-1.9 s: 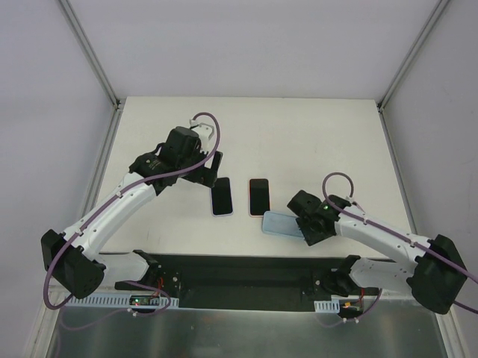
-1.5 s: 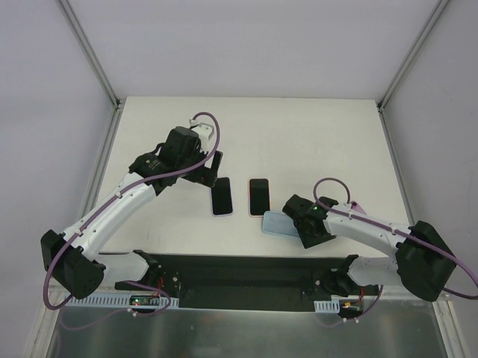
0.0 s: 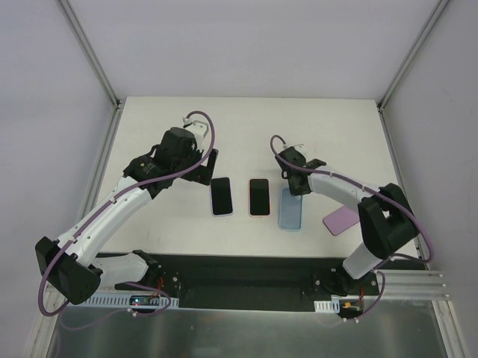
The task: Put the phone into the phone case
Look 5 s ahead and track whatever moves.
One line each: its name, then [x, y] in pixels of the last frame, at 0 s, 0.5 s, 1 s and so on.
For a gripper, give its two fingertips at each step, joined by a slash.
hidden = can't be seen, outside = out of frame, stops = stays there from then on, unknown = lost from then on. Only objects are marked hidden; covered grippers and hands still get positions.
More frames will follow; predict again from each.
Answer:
purple phone: [344, 219] [344, 219] [344, 219] [344, 218] [343, 217] [336, 212] [336, 212] [336, 212] [336, 214] [329, 213] [311, 200]
robot's left gripper: [185, 164]/[211, 173] [185, 163]/[212, 173] [185, 163]/[212, 173] [186, 164]/[212, 174] [186, 164]/[213, 174] [186, 164]/[213, 174] [186, 164]/[213, 174] [186, 164]/[213, 174] [187, 164]/[213, 174] [188, 166]/[215, 173] [233, 168]/[250, 170]
robot's right gripper: [303, 190]/[303, 190] [295, 188]/[310, 186] [328, 198]/[350, 212] [343, 211]/[359, 231] [339, 209]/[353, 229] [334, 204]/[346, 225] [334, 200]/[343, 223] [335, 203]/[342, 225] [334, 207]/[341, 222] [324, 210]/[338, 222] [307, 195]/[320, 202]

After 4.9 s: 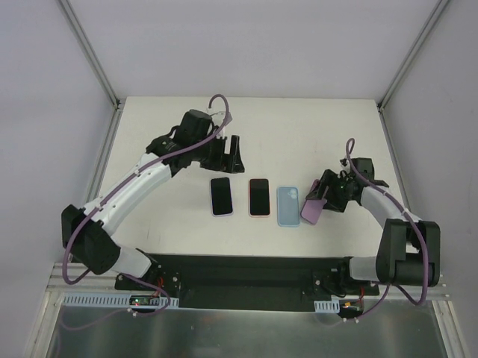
purple phone: [314, 202] [294, 192] [282, 194] [271, 195] [267, 187] [266, 181] [266, 178] [269, 184] [293, 198] [295, 201] [294, 203]
robot's left gripper: [225, 166]/[244, 169] [259, 165]/[273, 166] [269, 170]/[278, 170] [270, 178]/[271, 178] [262, 164]/[263, 163] [259, 164]/[260, 163] [256, 163]/[258, 161] [246, 162]/[262, 152] [232, 147]/[233, 147] [257, 185]/[258, 185] [268, 191]/[269, 191]
robot's right gripper: [309, 197]/[322, 205] [288, 191]/[301, 193] [271, 188]/[284, 187] [269, 187]/[288, 184] [265, 197]/[280, 189] [259, 189]/[267, 183] [269, 184]/[269, 184] [272, 189]/[272, 189] [296, 205]/[296, 204] stops

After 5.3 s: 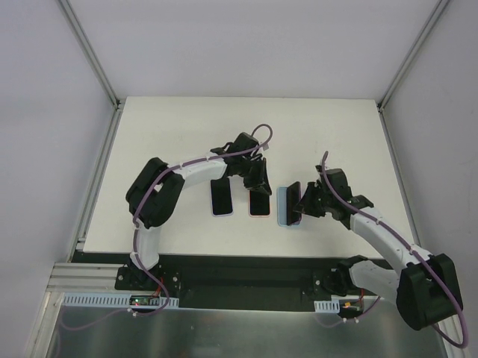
robot's left gripper: [271, 193]/[272, 193] [269, 197]/[270, 197] [271, 201]/[272, 200] [275, 203]/[275, 203] [276, 204]/[277, 204] [275, 204]/[276, 204] [278, 206]/[278, 206] [278, 203]/[281, 203] [278, 200]/[285, 199] [280, 200]/[287, 199] [282, 202]/[286, 201]
robot's right gripper: [295, 208]/[296, 208] [291, 207]/[291, 207] [289, 205]/[290, 205] [290, 205]/[290, 205] [288, 205]/[288, 206] [287, 206]/[289, 207] [292, 209]/[299, 212] [295, 206]/[307, 211] [296, 206]/[303, 209] stops

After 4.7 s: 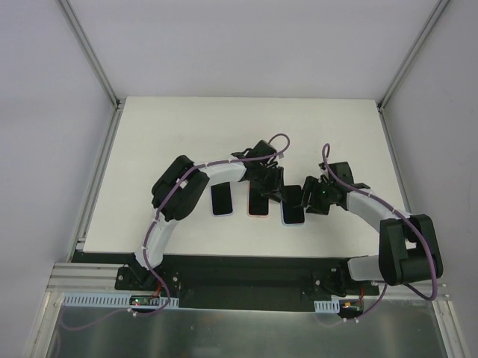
light blue phone case: [293, 206] [292, 206] [291, 206] [289, 205] [288, 205] [288, 204] [289, 204] [291, 206] [293, 199] [294, 191] [292, 193]
purple phone: [293, 204] [292, 204] [291, 205] [289, 204] [288, 204] [288, 203] [289, 203] [291, 205] [293, 198] [294, 191] [292, 193]
robot's left gripper: [281, 201]/[286, 200] [282, 201]/[285, 201] [281, 200]/[283, 200] [281, 200]/[284, 200] [281, 200]/[284, 200] [282, 200]/[284, 200] [282, 200]/[284, 200] [284, 201]/[286, 201] [282, 196]/[290, 195] [269, 196]/[278, 197] [286, 196]/[289, 197]
robot's right gripper: [294, 205]/[306, 209] [289, 202]/[301, 207] [289, 201]/[297, 207] [293, 201]/[296, 205] [294, 202]/[295, 204] [292, 200]/[295, 204] [293, 201]/[294, 202] [294, 205]/[294, 206] [296, 201]/[297, 202] [298, 193]/[298, 193] [295, 196]/[295, 197]

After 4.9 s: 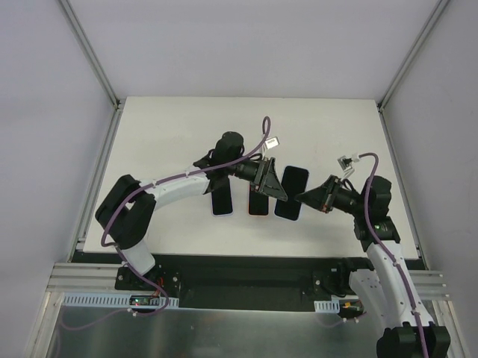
light blue phone case: [291, 193] [294, 189] [297, 182] [293, 186] [283, 200] [277, 211] [277, 214] [277, 214] [281, 211] [281, 211] [282, 203]
purple phone: [291, 193] [294, 189] [297, 182] [293, 186] [283, 200] [277, 211] [277, 214] [277, 214] [281, 211] [281, 211] [282, 203]
robot's left gripper: [284, 197]/[288, 197] [290, 193]/[290, 193] [295, 180]/[295, 180] [292, 185]/[292, 185] [276, 206]/[276, 206] [275, 213]/[275, 213] [274, 216]/[274, 216] [274, 215]/[274, 215] [277, 211]/[278, 211] stops
robot's right gripper: [295, 196]/[296, 196] [293, 196]/[297, 197] [296, 203]/[298, 203] [298, 204]/[302, 206] [298, 200]/[310, 202] [295, 193]/[301, 194] [296, 195]/[298, 194] [293, 199]/[296, 199] [296, 195]/[298, 196] [298, 195]/[298, 195] [310, 193]/[328, 201]

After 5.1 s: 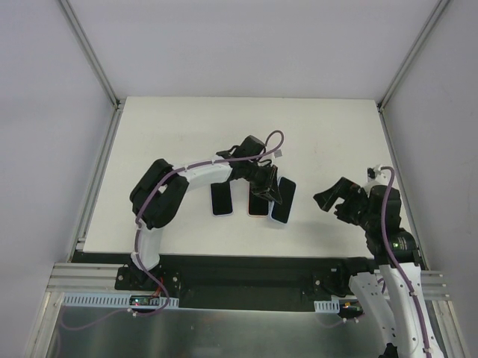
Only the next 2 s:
robot's left gripper: [280, 201]/[282, 201] [283, 193]/[286, 192] [274, 195]/[283, 192] [258, 175]/[278, 177] [231, 183]/[248, 195]
robot's right gripper: [316, 196]/[336, 205] [322, 200]/[344, 211] [321, 201]/[343, 212] [315, 206]/[336, 212] [321, 212]/[341, 216]

